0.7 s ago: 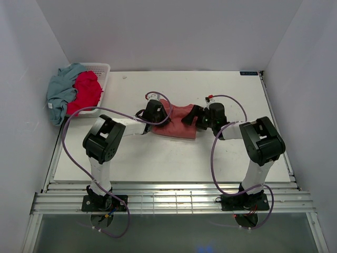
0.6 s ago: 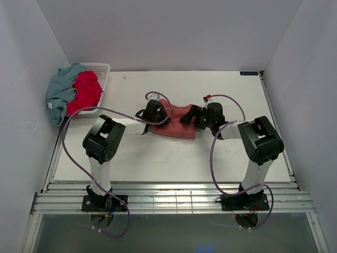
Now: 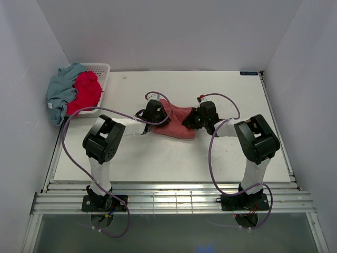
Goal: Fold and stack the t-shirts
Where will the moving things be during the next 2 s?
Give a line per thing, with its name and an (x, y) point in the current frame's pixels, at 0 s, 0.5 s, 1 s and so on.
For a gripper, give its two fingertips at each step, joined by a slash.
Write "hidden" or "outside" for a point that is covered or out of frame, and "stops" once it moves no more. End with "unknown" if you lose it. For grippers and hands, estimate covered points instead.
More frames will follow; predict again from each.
folded salmon-pink t-shirt: (175, 121) (177, 115) (195, 99) (221, 96) (235, 95)
robot's left gripper: (167, 122)/(170, 122) (161, 118)/(170, 116) (154, 111)/(163, 110) (150, 117)/(159, 115) (150, 118)/(158, 117)
robot's right gripper: (183, 123)/(184, 123) (185, 110)/(186, 110) (206, 98)/(207, 98) (235, 94)/(236, 93) (250, 95)/(252, 95)

